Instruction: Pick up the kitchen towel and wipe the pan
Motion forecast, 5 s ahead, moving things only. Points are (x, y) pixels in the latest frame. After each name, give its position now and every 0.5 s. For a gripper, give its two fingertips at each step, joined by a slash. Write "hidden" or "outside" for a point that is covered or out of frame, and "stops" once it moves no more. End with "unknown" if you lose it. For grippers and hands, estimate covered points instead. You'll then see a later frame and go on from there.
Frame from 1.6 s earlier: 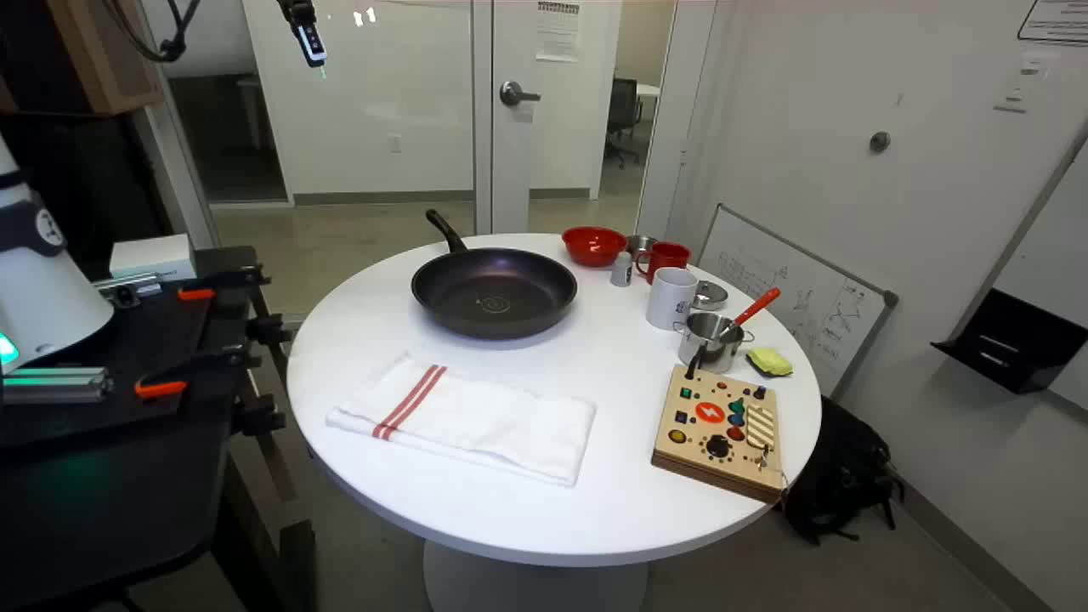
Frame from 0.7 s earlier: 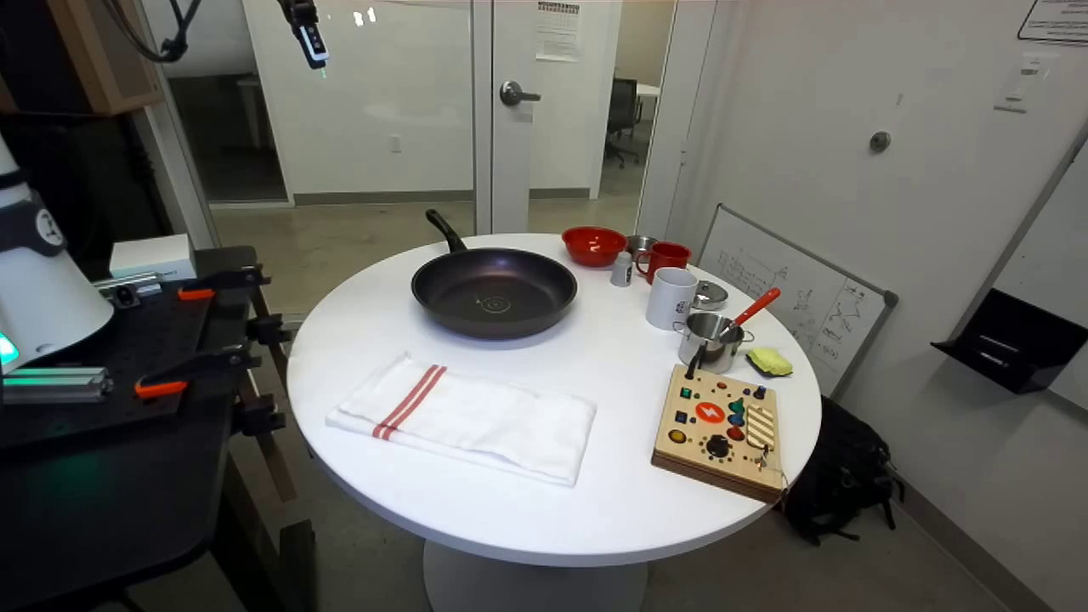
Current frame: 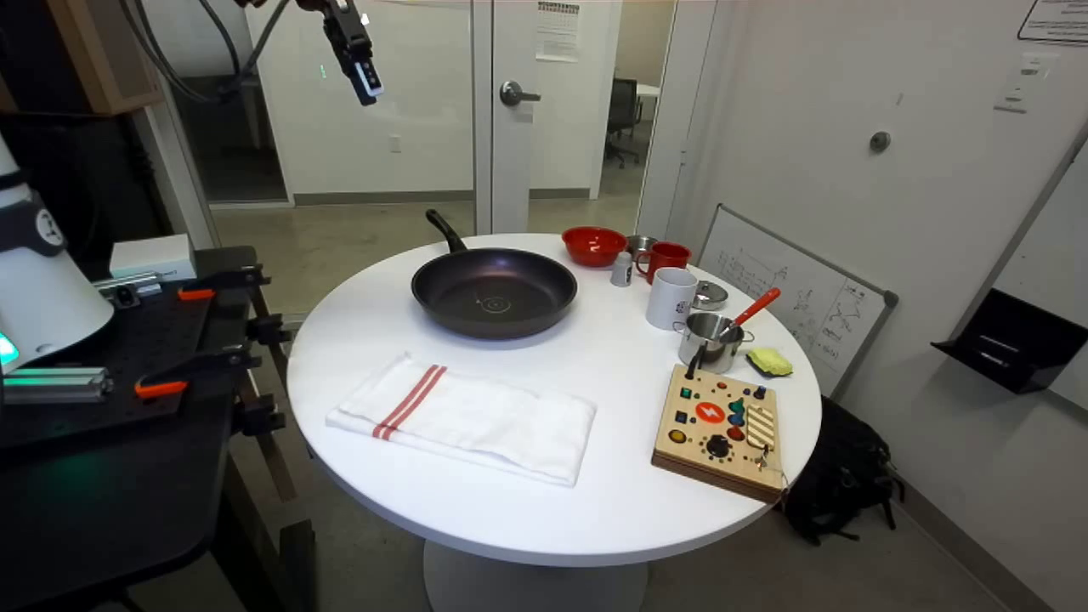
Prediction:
gripper: (382, 94)/(374, 104) (383, 200)/(394, 196) (375, 287)/(406, 263) (362, 319)/(405, 294) (338, 323)/(378, 298) (309, 353)/(350, 323) (320, 358)/(349, 328) (360, 369)/(381, 342) (373, 371)/(392, 345) (378, 386)/(398, 359) (379, 395)/(399, 367)

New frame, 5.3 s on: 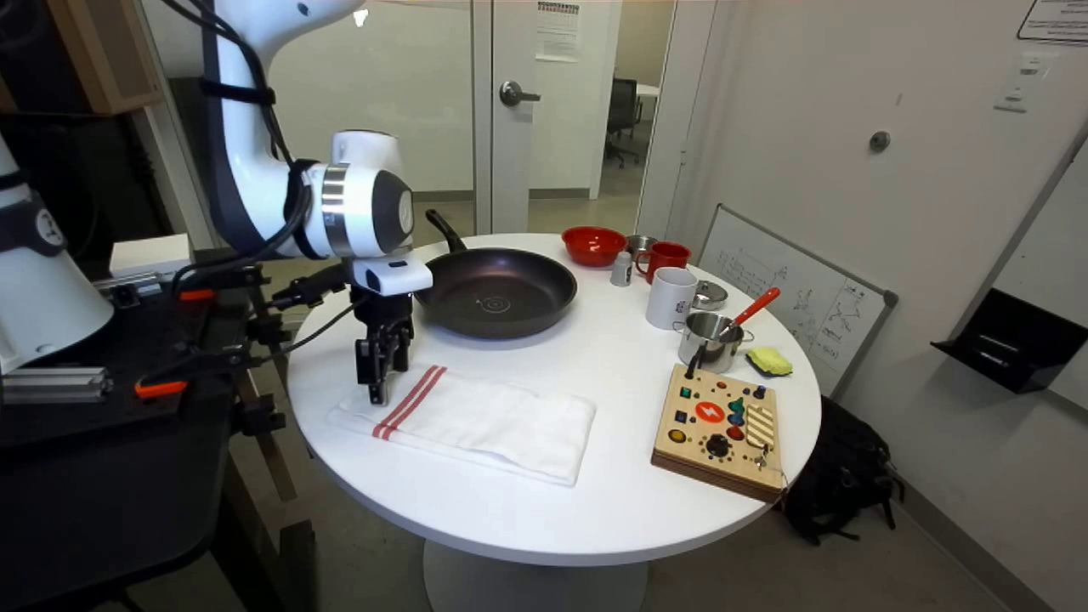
gripper: (383, 402)/(403, 372) (379, 413)/(401, 381) (383, 416)/(400, 392) (391, 408)/(395, 403) (398, 391)/(399, 389) (406, 355)/(406, 354) (396, 354)/(397, 353) (388, 364)/(390, 359) (387, 363)/(399, 342) (374, 359)/(409, 334) (359, 363)/(407, 345)

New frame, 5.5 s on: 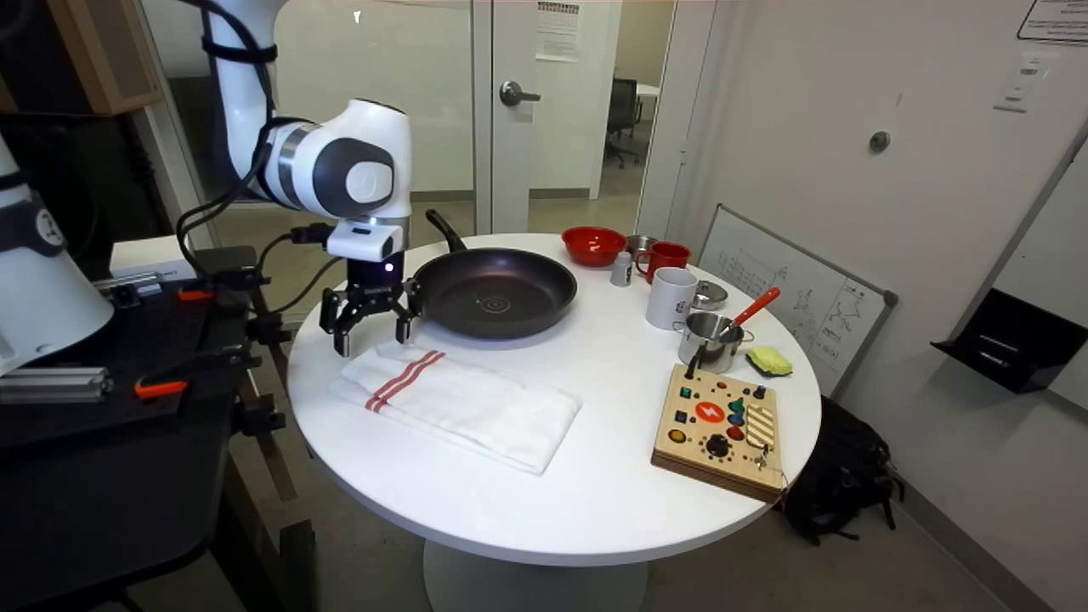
white kitchen towel with red stripes: (462, 405) (462, 405) (462, 405) (462, 405) (462, 404) (458, 401) (449, 394) (442, 391) (440, 386) (437, 380) (437, 375)
gripper: (350, 354)/(402, 341) (346, 353)/(400, 343) (355, 351)/(407, 337) (356, 356)/(408, 341) (353, 362)/(405, 347) (352, 365)/(403, 349) (353, 371)/(393, 356) (366, 372)/(377, 367) (363, 362)/(363, 362) (361, 350)/(361, 350) (369, 337)/(369, 336)

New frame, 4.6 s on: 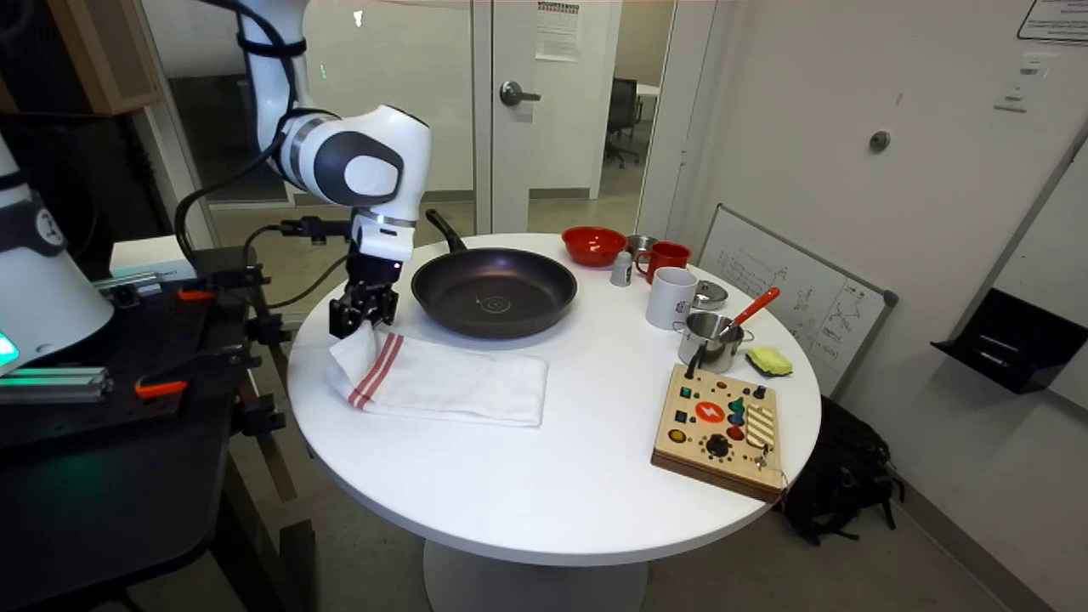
white kitchen towel with red stripes: (437, 379) (437, 374) (437, 369) (434, 367) (442, 364) (456, 364) (466, 368) (474, 372) (480, 375) stops
gripper: (359, 350)/(360, 350) (372, 331)/(372, 331) (368, 324)/(368, 324) (356, 325)/(356, 325) (377, 317)/(377, 317) (422, 313)/(422, 313) (441, 325)/(441, 325) (466, 335)/(466, 335) (478, 347)/(478, 347) (485, 352)/(485, 352) (490, 354)/(490, 353)

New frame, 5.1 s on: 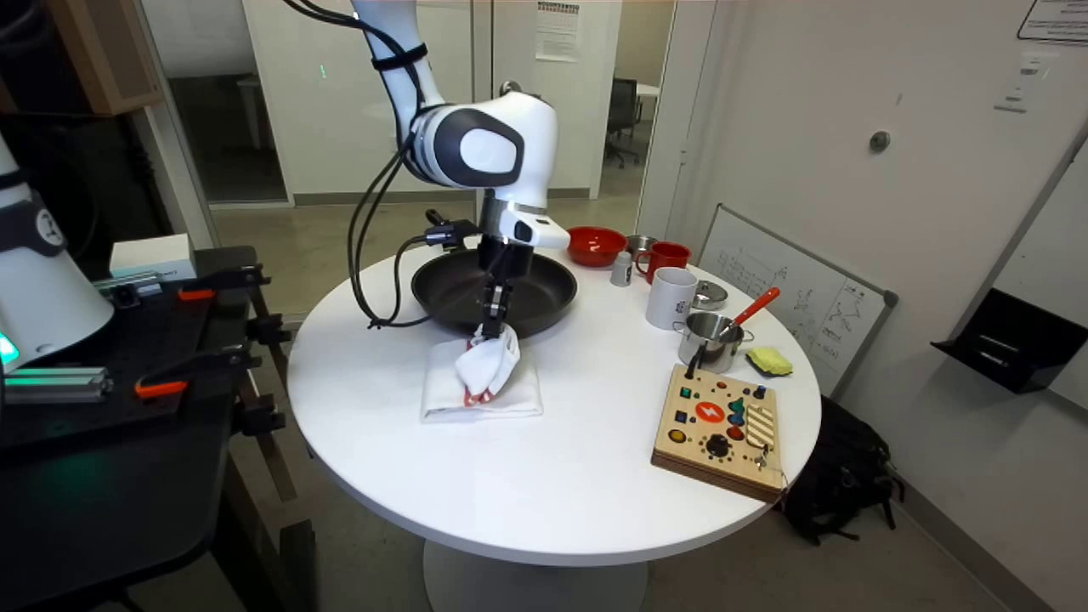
gripper: (490, 355)/(490, 354) (493, 358)/(496, 345) (495, 358)/(499, 339) (501, 358)/(509, 339) (487, 301)/(518, 291) (414, 278)/(462, 273) (401, 306)/(450, 289) (403, 319)/(447, 297) (417, 342)/(457, 318) (439, 363)/(475, 335) (450, 381)/(486, 349)

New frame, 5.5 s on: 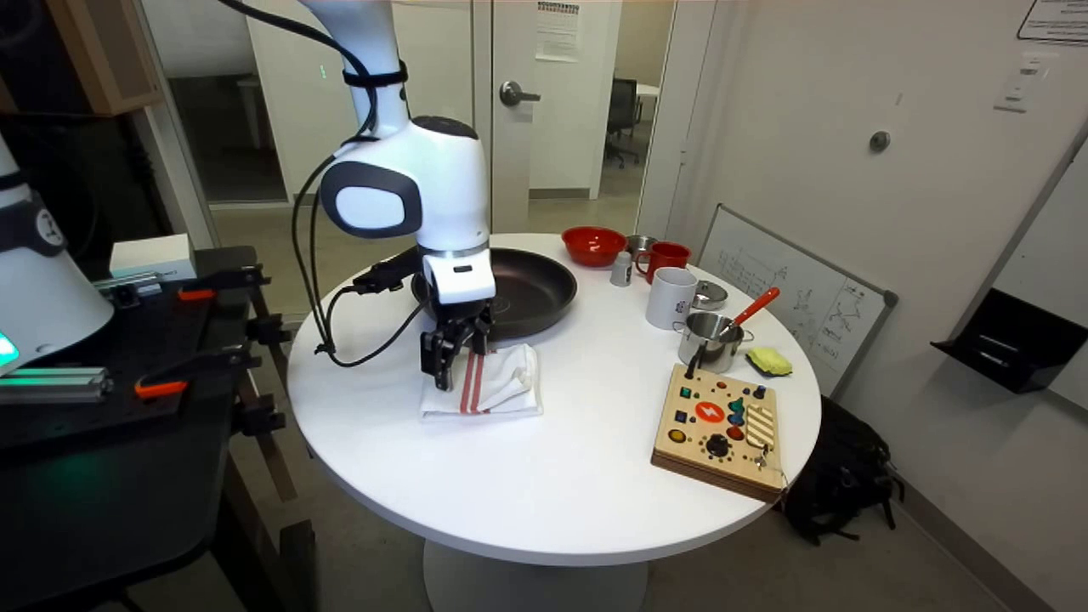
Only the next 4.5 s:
gripper: (449, 387)/(480, 355) (444, 397)/(473, 363) (445, 401)/(473, 367) (443, 408)/(465, 381) (447, 405)/(452, 398) (456, 395)/(458, 393) (464, 372)/(473, 357) (445, 388)/(459, 360) (436, 397)/(447, 369) (437, 401)/(448, 368)

